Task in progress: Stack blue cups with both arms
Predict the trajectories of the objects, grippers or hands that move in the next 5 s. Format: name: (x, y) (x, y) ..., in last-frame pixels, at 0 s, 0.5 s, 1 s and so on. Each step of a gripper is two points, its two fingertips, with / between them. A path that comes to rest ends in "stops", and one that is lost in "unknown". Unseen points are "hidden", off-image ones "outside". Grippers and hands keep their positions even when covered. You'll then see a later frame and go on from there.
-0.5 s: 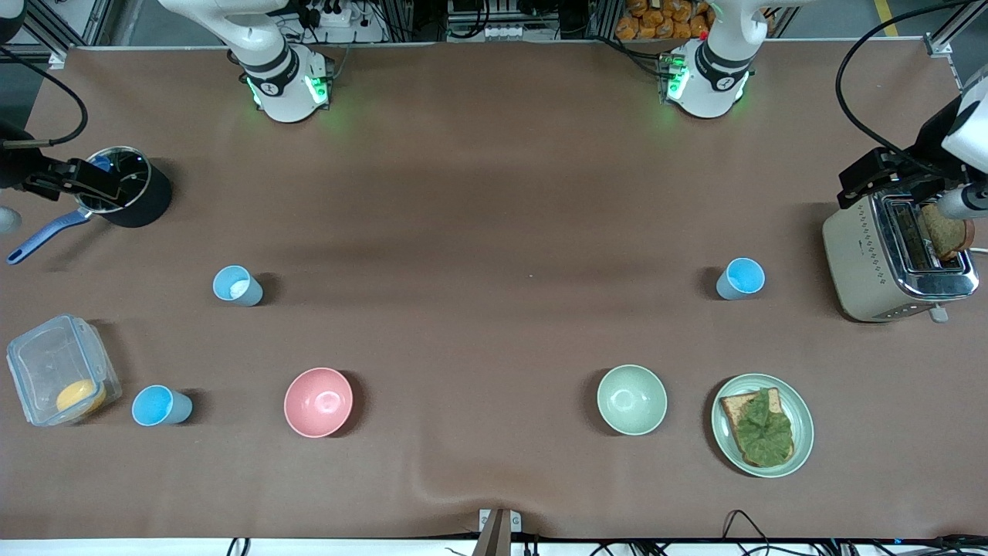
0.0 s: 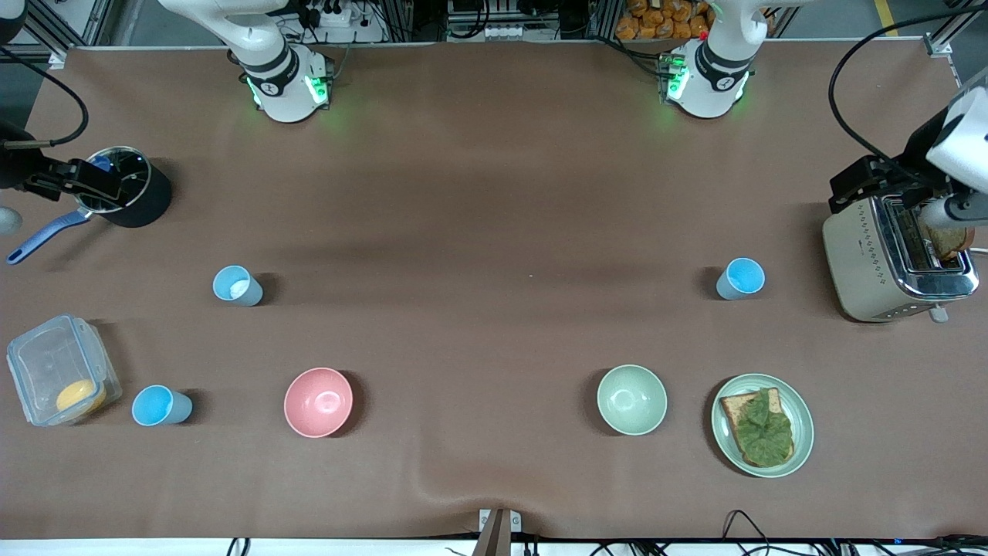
pale blue cup: (238, 286) (238, 286) (238, 286) (238, 286) (238, 286) (238, 286) (238, 286) (238, 285) (260, 282) (352, 276) (429, 275)
bright blue cup: (741, 280) (741, 280) (741, 280) (741, 280) (741, 280) (742, 281) (744, 288) (746, 293) (759, 292) (747, 284) (719, 281)
robot's left gripper: (835, 208)/(901, 204) (796, 252)/(853, 248) (762, 282)/(810, 278) (756, 276)/(801, 272) (745, 275)/(784, 271) (749, 276)/(765, 275) (758, 285)/(759, 285) (763, 292)/(765, 292) (778, 294)/(780, 293) (774, 283)/(776, 283) (739, 277)/(741, 276)
robot's right gripper: (62, 195)/(124, 201) (63, 196)/(124, 201) (65, 197)/(126, 203) (77, 206)/(136, 212) (128, 249)/(179, 255) (154, 279)/(198, 281) (186, 283)/(226, 284) (206, 282)/(222, 283) (233, 276)/(234, 276) (333, 268)/(335, 269) (437, 269)/(438, 269)

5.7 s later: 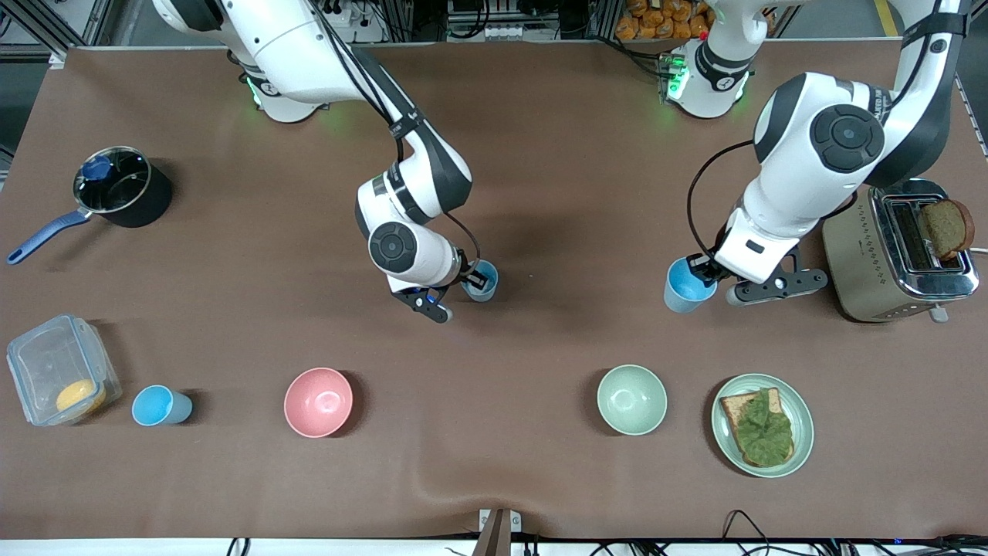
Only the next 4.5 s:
bright blue cup: (689, 286) (592, 286) (500, 275) (469, 268) (477, 271) stops
robot's left gripper: (707, 283)/(709, 283) (631, 286)/(633, 285) (498, 267)/(500, 266) (486, 263)/(487, 262) (491, 260)/(492, 259) (494, 263)/(496, 261) (499, 294)/(534, 279) (665, 314)/(716, 290) (803, 272)/(863, 256) (841, 247)/(906, 236)
robot's right gripper: (462, 268)/(477, 276) (408, 274)/(447, 294) (271, 282)/(318, 296) (172, 267)/(223, 278) (68, 216)/(125, 222) (54, 209)/(114, 213) (57, 205)/(118, 209) stops

